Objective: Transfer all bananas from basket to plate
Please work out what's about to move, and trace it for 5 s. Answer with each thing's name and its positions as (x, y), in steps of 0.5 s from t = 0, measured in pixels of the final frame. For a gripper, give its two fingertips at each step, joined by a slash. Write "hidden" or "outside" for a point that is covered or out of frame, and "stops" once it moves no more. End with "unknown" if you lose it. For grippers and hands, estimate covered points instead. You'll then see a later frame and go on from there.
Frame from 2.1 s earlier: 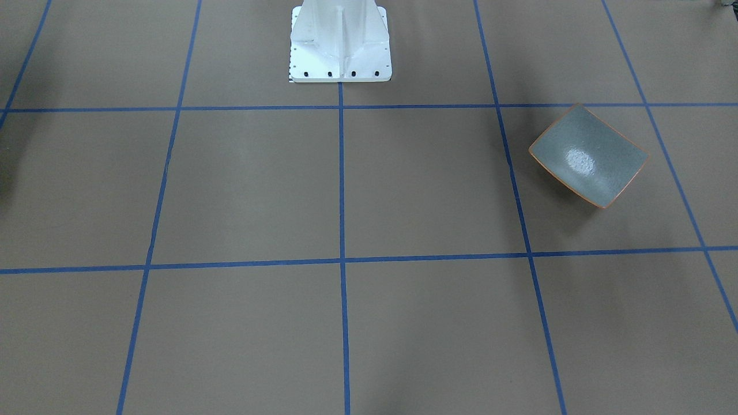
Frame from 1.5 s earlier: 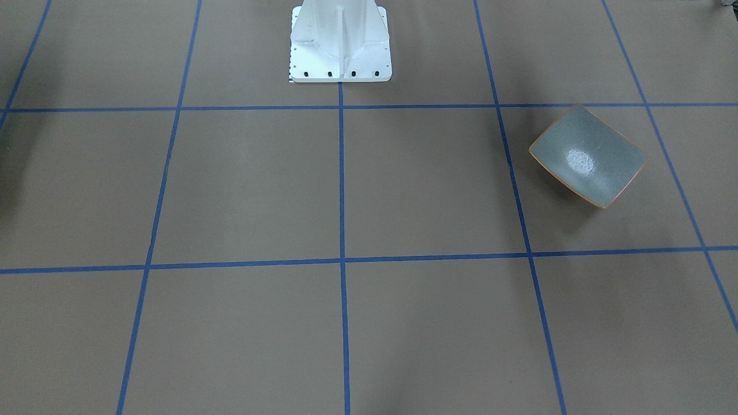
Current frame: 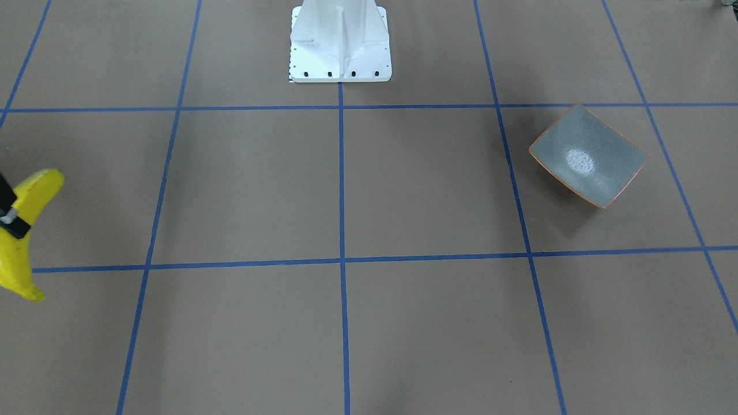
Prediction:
yellow banana: (21, 233) (126, 227) (212, 206) (295, 184) (374, 163) (389, 156) (402, 148) (411, 141) (415, 137) (417, 132) (419, 128)
robot's left gripper: outside outside outside/(716, 149) (653, 161)/(613, 126) (538, 136)/(502, 94) (477, 130)/(442, 89) (450, 119)/(418, 77) (434, 111)/(403, 68) (427, 106)/(399, 66) (416, 98)/(402, 77) (416, 96)/(404, 78)
robot's right gripper: outside (174, 217)/(155, 223) (296, 178)/(277, 185) (339, 157)/(320, 165) (386, 149)/(366, 157) (407, 139)/(386, 147) (414, 132)/(393, 141) (423, 125)/(402, 134) (429, 115)/(408, 126) (431, 110)/(410, 121) (437, 92)/(399, 115)

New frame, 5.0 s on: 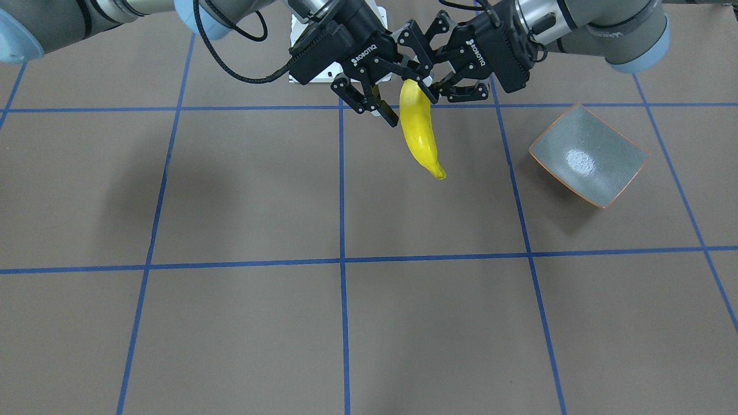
yellow banana: (420, 128) (464, 125) (508, 123) (554, 127) (602, 155) (598, 161) (595, 164) stops
robot's left gripper: (416, 96)/(404, 78) (435, 97)/(423, 80) (492, 96)/(481, 83) (556, 111)/(544, 101) (591, 139)/(579, 132) (598, 149)/(582, 141) (613, 147)/(581, 129) (666, 138)/(634, 118) (677, 140)/(644, 119) stops
robot's right gripper: (436, 89)/(397, 114) (385, 114)/(338, 140) (252, 190)/(201, 205) (145, 217)/(90, 230) (99, 218)/(42, 232) (56, 215)/outside (36, 214)/outside outside outside outside outside

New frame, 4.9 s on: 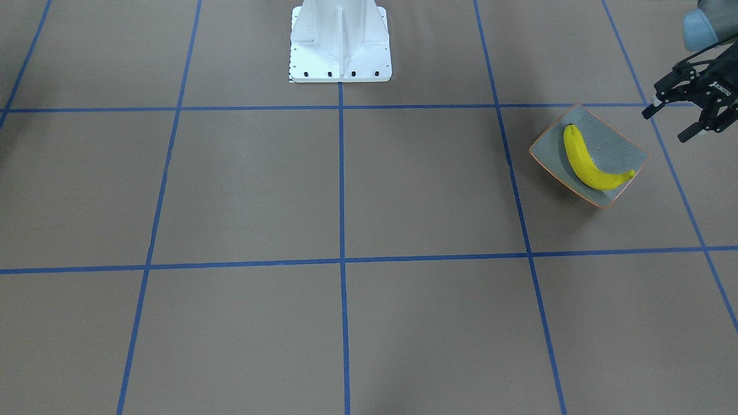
yellow banana: hidden hidden hidden hidden hidden hidden (220, 216) (296, 190) (348, 166) (364, 150) (366, 147)
robot's left gripper: (677, 140)/(644, 118) (676, 141)/(643, 119) (677, 142)/(643, 119) (676, 144)/(643, 122) (673, 149)/(639, 126) (621, 162)/(589, 135) (496, 167)/(463, 139) (416, 144)/(382, 112) (397, 139)/(364, 106) (387, 132)/(353, 100) (377, 124)/(347, 96)
robot's right gripper: outside outside outside outside outside (58, 247)/(36, 255) (249, 220)/(231, 229) (343, 179)/(325, 189) (372, 149)/(354, 161) (378, 140)/(360, 154) (379, 138)/(361, 152)

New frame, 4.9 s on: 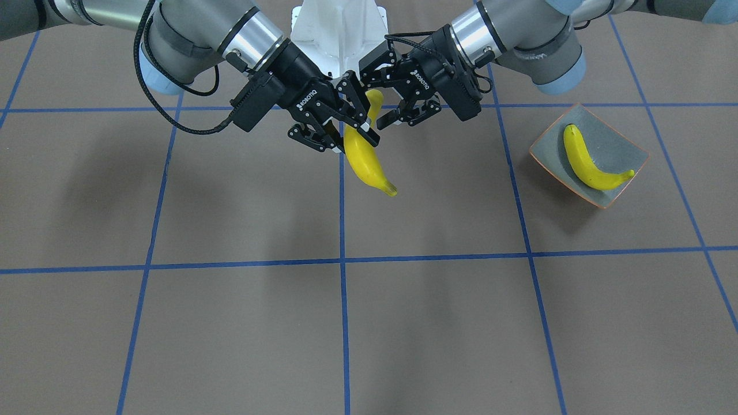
yellow banana: (366, 146) (368, 151) (378, 152) (401, 145) (467, 145) (558, 149) (564, 150) (567, 151) (571, 151) (575, 152) (579, 152)
robot's left gripper: (379, 125)/(347, 94) (370, 118)/(353, 102) (370, 116)/(356, 103) (399, 111)/(387, 99) (475, 116)/(463, 106) (546, 121)/(533, 114) (572, 119)/(558, 113) (568, 127)/(553, 121) (579, 127)/(547, 113) (603, 116)/(570, 95) (609, 119)/(576, 96)
robot's right gripper: (379, 139)/(361, 152) (379, 138)/(361, 152) (375, 127)/(336, 160) (307, 165)/(268, 191) (157, 224)/(110, 240) (54, 226)/(1, 242) (25, 224)/outside (18, 225)/outside (19, 224)/outside outside outside

